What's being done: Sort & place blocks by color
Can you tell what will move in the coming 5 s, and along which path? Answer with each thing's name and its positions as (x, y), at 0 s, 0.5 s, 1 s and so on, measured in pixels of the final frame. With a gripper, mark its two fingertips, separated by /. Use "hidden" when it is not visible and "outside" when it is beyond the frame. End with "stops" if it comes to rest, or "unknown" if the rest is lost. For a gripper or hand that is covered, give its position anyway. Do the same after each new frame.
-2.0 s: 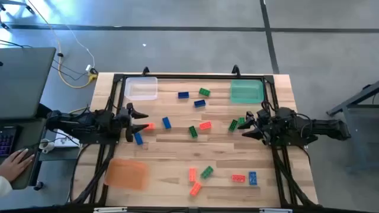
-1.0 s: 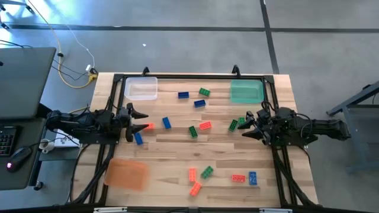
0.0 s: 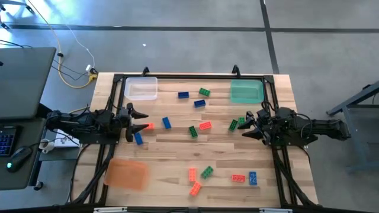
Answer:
robot's right gripper: (241, 134)/(237, 129) (241, 134)/(237, 129) (241, 134)/(237, 129) (240, 131)/(237, 125) (241, 117)/(238, 114) (251, 101)/(248, 97) (244, 98)/(248, 97) (236, 112)/(242, 112) (242, 118)/(250, 118) (242, 121)/(250, 120) (246, 124)/(253, 122)

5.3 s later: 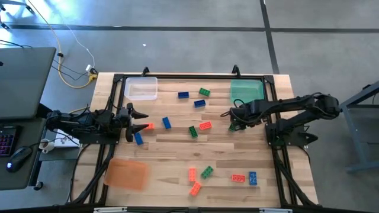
robot's left gripper: (149, 117)/(149, 125) (149, 117)/(149, 125) (149, 117)/(149, 125) (149, 117)/(149, 125) (149, 117)/(149, 125) (149, 117)/(149, 124) (148, 115)/(149, 122) (145, 106)/(145, 112) (139, 98)/(141, 104) (142, 109)/(145, 115) (138, 127)/(143, 130)
robot's right gripper: (243, 125)/(250, 123) (240, 127)/(247, 125) (239, 125)/(246, 123) (239, 124)/(246, 123) (240, 127)/(246, 126) (240, 127)/(244, 127) (235, 114)/(239, 114) (239, 92)/(243, 91) (246, 88)/(250, 87) (244, 93)/(248, 91) (244, 93)/(249, 92)

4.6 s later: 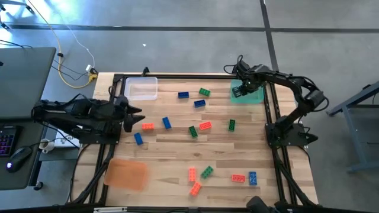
robot's left gripper: (142, 111)/(145, 117) (138, 127)/(143, 131) (138, 128)/(143, 131) (136, 129)/(141, 130) (130, 129)/(138, 129) (131, 130)/(139, 128) (133, 135)/(141, 133) (132, 140)/(140, 137) (134, 139)/(142, 137) stops
robot's right gripper: (244, 93)/(248, 92) (244, 94)/(249, 92) (243, 94)/(248, 92) (241, 95)/(248, 93) (242, 96)/(248, 93) (237, 85)/(243, 81) (232, 78)/(238, 74) (230, 80)/(235, 76) stops

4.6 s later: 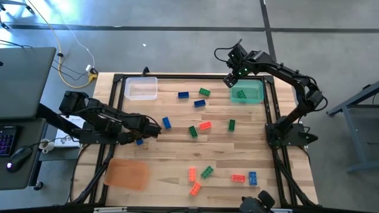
robot's left gripper: (134, 140)/(142, 138) (136, 139)/(142, 138) (138, 139)/(142, 138) (147, 126)/(151, 126) (145, 103)/(149, 104) (141, 86)/(145, 87) (141, 83)/(144, 85) (142, 87)/(146, 89) (143, 89)/(148, 91) (143, 90)/(150, 93) (146, 86)/(153, 89)
robot's right gripper: (230, 80)/(235, 76) (230, 81)/(235, 76) (230, 81)/(236, 77) (227, 84)/(232, 80) (217, 89)/(222, 85) (212, 92)/(218, 89) (210, 94)/(216, 90) (209, 98)/(214, 93) (207, 106)/(210, 100) (206, 117)/(208, 110) (209, 124)/(207, 116)

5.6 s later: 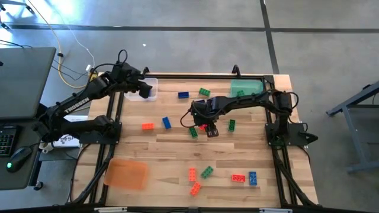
red brick: (205, 125) (205, 125) (204, 125) (198, 119) (181, 106) (177, 98) (172, 91) (170, 90) (168, 90) (169, 91) (167, 102)
robot's left gripper: (146, 84)/(152, 87) (146, 84)/(152, 87) (146, 84)/(152, 88) (148, 86)/(153, 89) (148, 87)/(154, 91) (163, 90)/(164, 98) (169, 87)/(168, 97) (169, 86)/(168, 96) (169, 84)/(169, 91) (169, 87)/(169, 92) (168, 99)/(168, 103)
robot's right gripper: (207, 129)/(205, 121) (208, 129)/(207, 122) (208, 129)/(208, 125) (199, 122)/(199, 118) (183, 109)/(183, 105) (178, 98)/(178, 94) (174, 97)/(174, 93) (170, 95)/(171, 91) (169, 96)/(169, 92) (169, 100)/(170, 93) (176, 101)/(178, 92)

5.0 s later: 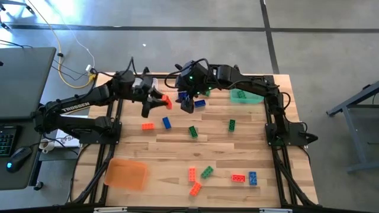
red brick: (167, 102) (156, 131) (141, 152) (128, 166) (126, 170) hidden hidden (127, 177) stops
robot's left gripper: (168, 99)/(168, 103) (158, 129)/(158, 132) (142, 149)/(143, 152) (126, 166)/(127, 169) (123, 168)/(125, 172) (125, 173)/(126, 177) (124, 172)/(127, 178) (122, 173)/(123, 181) (129, 155)/(132, 161) (138, 131)/(141, 137) (139, 118)/(143, 123)
robot's right gripper: (176, 101)/(178, 92) (190, 90)/(192, 81) (201, 79)/(204, 71) (201, 78)/(204, 71) (202, 81)/(205, 75) (202, 87)/(205, 81) (202, 89)/(204, 83) (201, 90)/(204, 84) (201, 94)/(204, 88) (201, 95)/(205, 89) (204, 95)/(206, 92)

